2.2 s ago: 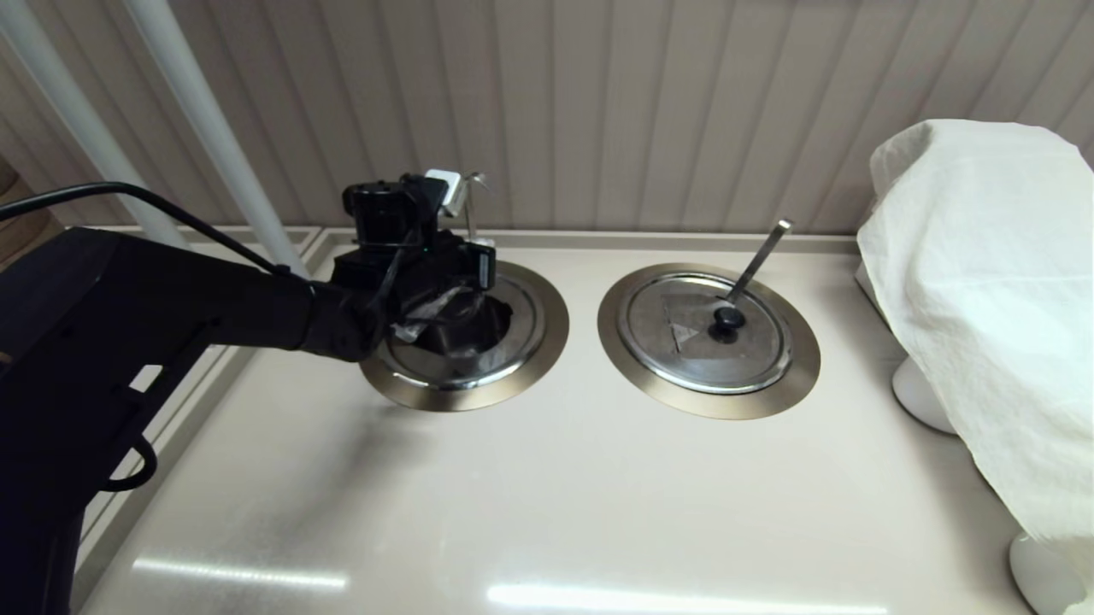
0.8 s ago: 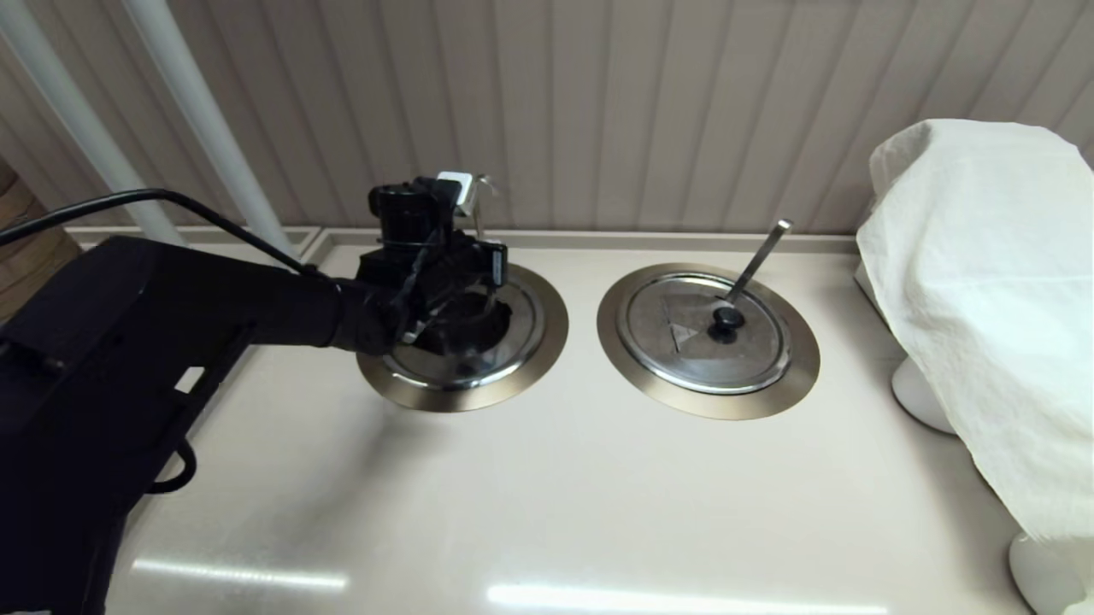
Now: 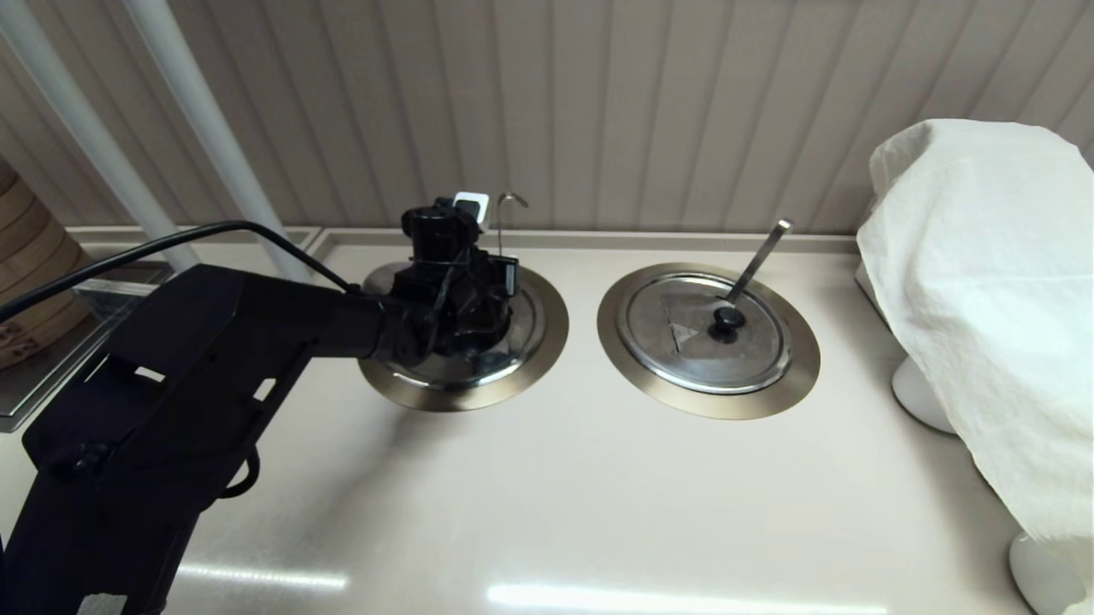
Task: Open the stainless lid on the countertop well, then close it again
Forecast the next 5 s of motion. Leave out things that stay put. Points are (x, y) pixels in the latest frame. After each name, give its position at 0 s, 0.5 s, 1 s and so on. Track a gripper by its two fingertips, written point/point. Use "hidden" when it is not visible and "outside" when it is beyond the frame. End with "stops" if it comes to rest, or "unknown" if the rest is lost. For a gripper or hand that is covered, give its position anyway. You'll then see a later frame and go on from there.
steel ladle with hooked handle: (499, 261) (508, 266) (516, 271) (526, 278) stops
robot's left gripper: (484, 252)/(517, 257) (477, 252)/(530, 258) (476, 256)/(537, 265) (472, 254)/(538, 268) (410, 262)/(479, 272) (297, 259)/(363, 233) (324, 290)/(379, 252) (346, 295)/(396, 264) (356, 312)/(403, 283) (361, 302)/(404, 271) (366, 300)/(407, 268)

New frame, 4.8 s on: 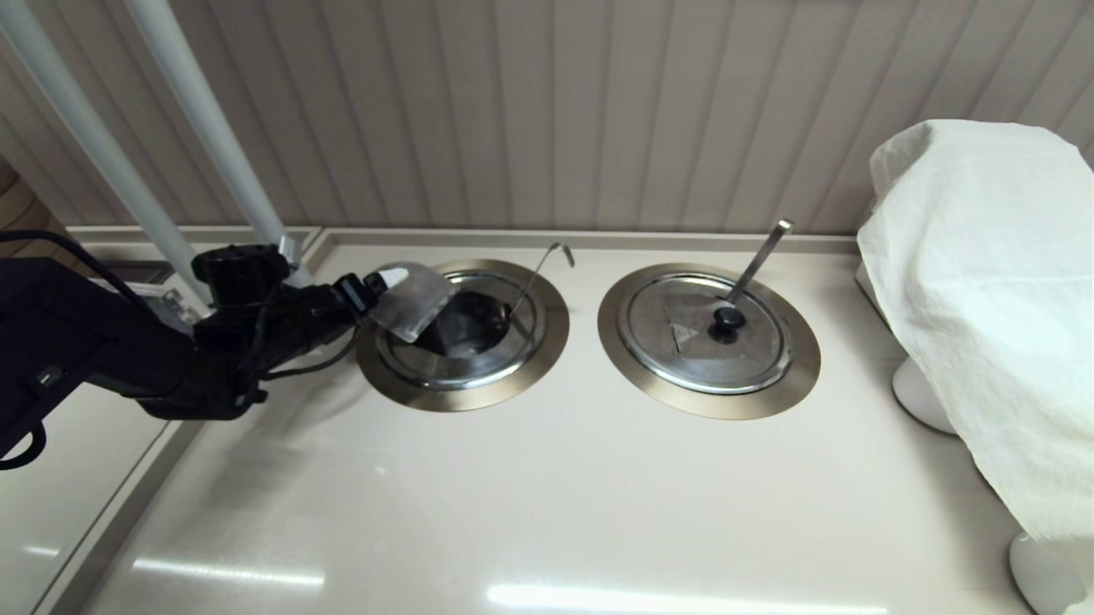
hinged stainless lid with black knob: (408, 301) (412, 298) (420, 297) (445, 308) (467, 323) (470, 333) stops
robot's left gripper: (366, 303)/(407, 270) (367, 293)/(407, 261) (379, 284)/(420, 252) (406, 280)/(446, 250) (429, 292)/(470, 267) (430, 291)/(474, 270) (393, 290)/(440, 289) (261, 269)/(264, 270) outside outside outside

